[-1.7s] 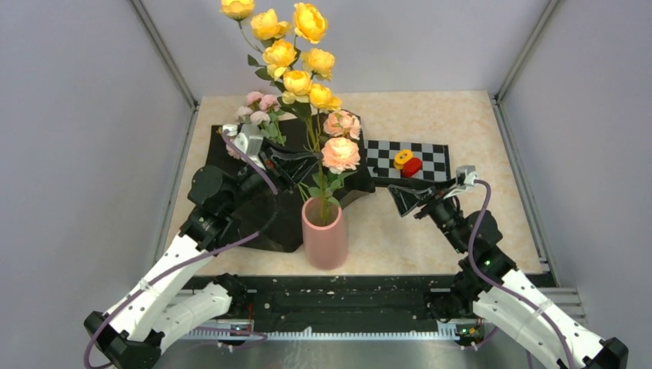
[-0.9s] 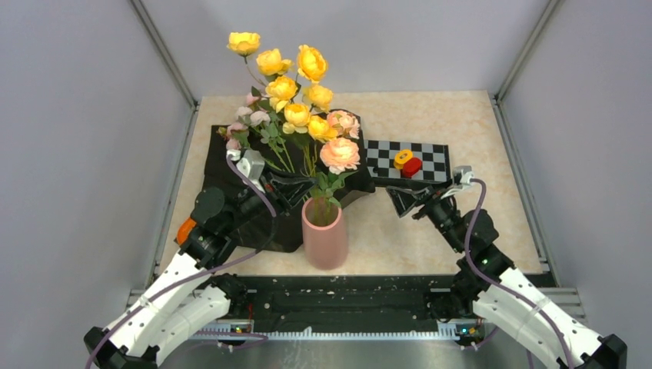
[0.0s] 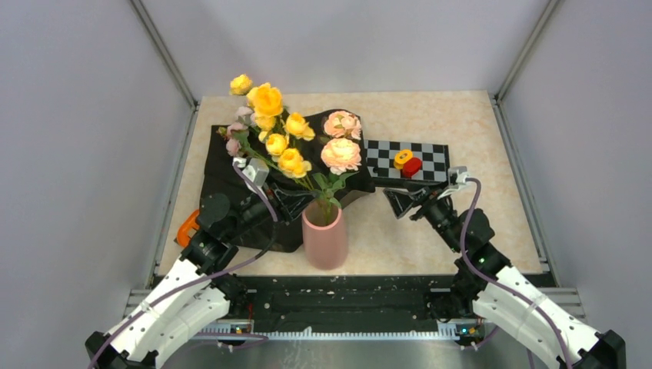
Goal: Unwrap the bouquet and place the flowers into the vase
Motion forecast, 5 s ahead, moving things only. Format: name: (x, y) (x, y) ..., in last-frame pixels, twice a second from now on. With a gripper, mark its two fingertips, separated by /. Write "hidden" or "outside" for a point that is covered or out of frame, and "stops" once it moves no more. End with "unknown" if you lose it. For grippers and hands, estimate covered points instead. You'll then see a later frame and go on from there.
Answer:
yellow rose bunch: (279, 130) (278, 136) (280, 136) (286, 135) (297, 139) (303, 148) (302, 154) stops
robot's left gripper: (314, 187)/(318, 192) (304, 182)/(314, 192) (297, 179)/(307, 186) (303, 178)/(304, 179) (312, 190)/(312, 190) (311, 193)/(312, 195) (298, 189)/(317, 204) (284, 180)/(304, 200) (249, 148)/(281, 156) (214, 121)/(247, 112) (232, 156)/(254, 140)
robot's right gripper: (386, 188)/(404, 182) (382, 190)/(400, 184) (382, 190)/(399, 183) (380, 191)/(398, 184) (378, 192)/(395, 185) (376, 192)/(393, 186) (376, 192)/(393, 186) (376, 193)/(393, 186) (375, 195)/(394, 188) (373, 196)/(395, 189) (377, 205)/(398, 199)

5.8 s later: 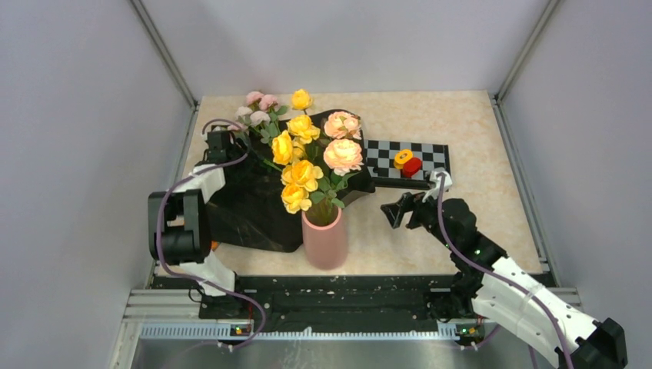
pink peony stem: (253, 155) (253, 155) (255, 154) (257, 154) (259, 152) (251, 148) (231, 140) (204, 113) (191, 85) (200, 80) (217, 74)
robot's left gripper: (250, 170)/(262, 158) (257, 163)/(267, 153) (262, 160)/(270, 152) (272, 158)/(278, 152) (273, 155)/(273, 155) (261, 156)/(261, 156) (240, 154)/(240, 154) (219, 131)/(219, 131) (214, 113)/(214, 113) (224, 130)/(224, 130) (240, 131)/(240, 131)
robot's right gripper: (383, 205)/(404, 199) (381, 204)/(402, 198) (379, 205)/(399, 199) (379, 203)/(399, 198) (380, 203)/(400, 197) (380, 203)/(400, 197) (381, 204)/(400, 198) (382, 204)/(403, 198) (384, 194)/(410, 188) (398, 183)/(424, 181) (399, 184)/(425, 182)

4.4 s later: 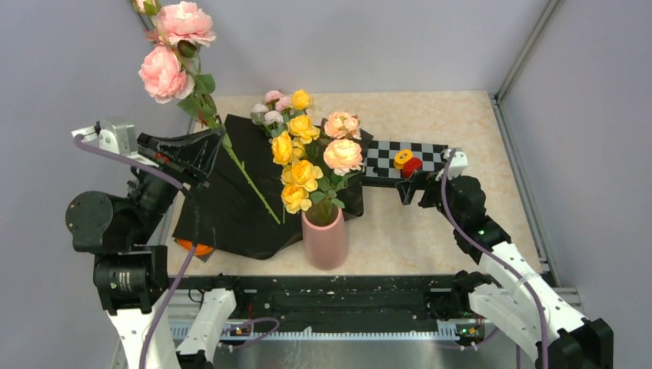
pink peony stem: (197, 82) (214, 75) (239, 71) (276, 70) (299, 85) (315, 108) (324, 129) (322, 144) (323, 156) stops
robot's left gripper: (220, 126)/(220, 126) (238, 136)/(238, 136) (245, 106)/(245, 106) (287, 102)/(287, 102) (308, 123)/(308, 123) (316, 151)/(316, 151) (316, 169)/(317, 170) (308, 163)/(316, 180) (286, 143)/(304, 174) (292, 121)/(310, 154) (314, 138)/(322, 155)

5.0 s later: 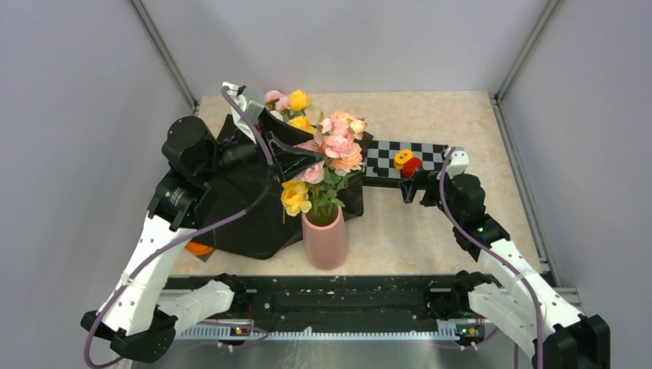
pink peony stem: (324, 160) (326, 167) (328, 173) (329, 178) stops
robot's left gripper: (314, 136)/(322, 154) (309, 166)/(315, 179) (303, 157)/(318, 185) (289, 116)/(308, 150) (248, 75)/(277, 76) (232, 122)/(253, 110) (258, 150)/(270, 142) (265, 149)/(275, 143) (274, 152)/(282, 147) stops

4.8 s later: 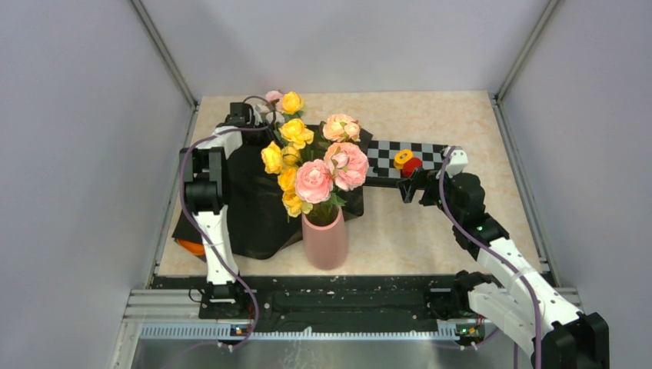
pale blush peony stem: (280, 136) (279, 136) (279, 136) (276, 133) (259, 115) (231, 88) (234, 92) (237, 98) (241, 103) (229, 99) (221, 91)
robot's left gripper: (279, 152)/(284, 149) (276, 152)/(279, 151) (277, 152)/(278, 152) (276, 151)/(276, 151) (265, 135)/(265, 135) (242, 109)/(242, 109) (235, 98)/(235, 98) (248, 126)/(248, 126) (260, 149)/(260, 149) (260, 150)/(260, 150) (255, 143)/(255, 143)

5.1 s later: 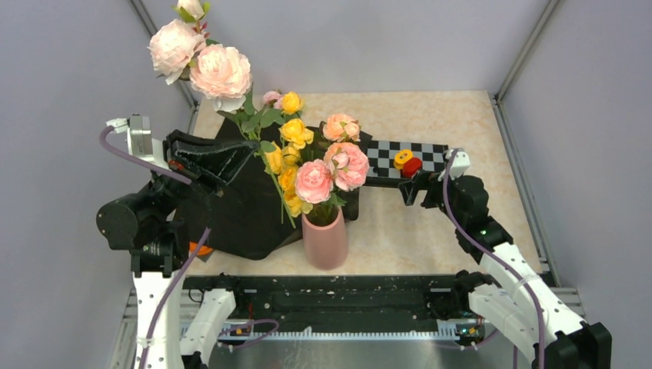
pink peony stem: (329, 178) (331, 178) (331, 179) (332, 179) (332, 179) (332, 179) (333, 179) (333, 179) (336, 184) (342, 194) (343, 195)
pale blush peony stem: (221, 87) (266, 83) (279, 77) (273, 76) (275, 87) (280, 108) (285, 123) (287, 134) (281, 149) (282, 167) (291, 175)
robot's left gripper: (256, 137)/(256, 137) (288, 134)/(288, 134) (294, 128)/(294, 128) (292, 123)/(292, 123) (294, 135)/(294, 135) (297, 151)/(297, 151) (299, 166)/(299, 166) (302, 175)/(302, 175) (301, 174)/(304, 181) (296, 173)/(302, 186) (285, 169)/(297, 195)

